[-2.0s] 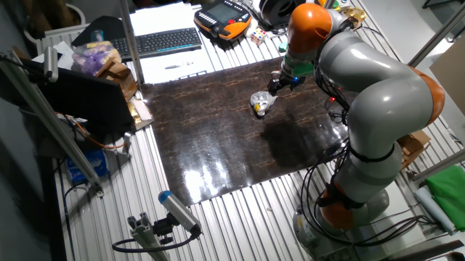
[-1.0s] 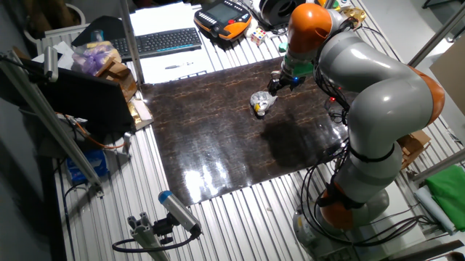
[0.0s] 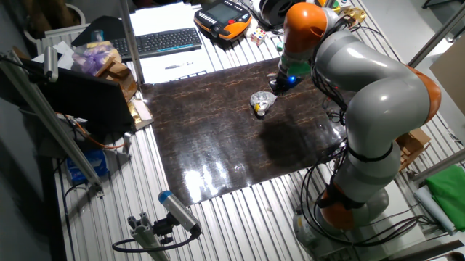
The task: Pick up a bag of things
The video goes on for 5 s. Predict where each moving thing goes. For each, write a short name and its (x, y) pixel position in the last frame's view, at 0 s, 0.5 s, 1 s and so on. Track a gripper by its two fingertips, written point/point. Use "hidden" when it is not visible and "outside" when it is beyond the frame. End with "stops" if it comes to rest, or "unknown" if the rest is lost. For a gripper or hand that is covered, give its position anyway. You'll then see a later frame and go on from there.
robot gripper: (276, 94)/(281, 93) (274, 96)/(277, 95) (271, 98)/(274, 97) (269, 100)/(272, 99) (265, 101)/(268, 100) (263, 103)/(266, 103) (264, 104)/(267, 104) (264, 104)/(267, 104) (263, 104)/(266, 104) (258, 105)/(270, 104) (253, 106)/(272, 104)

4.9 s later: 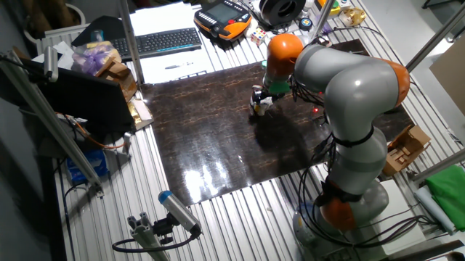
small white plastic bag of things: (262, 103) (262, 104) (261, 104) (261, 104) (260, 104) (259, 104) (259, 103) (261, 99) (264, 94) (267, 90) (269, 88)
robot gripper: (253, 105)/(272, 103) (252, 108)/(271, 107) (253, 109)/(271, 107) (253, 110)/(272, 108) (256, 109)/(267, 107) (258, 108)/(264, 107) (258, 107)/(263, 106) (259, 103)/(265, 102) (262, 96)/(267, 95) (265, 93)/(270, 91) (267, 91)/(272, 89)

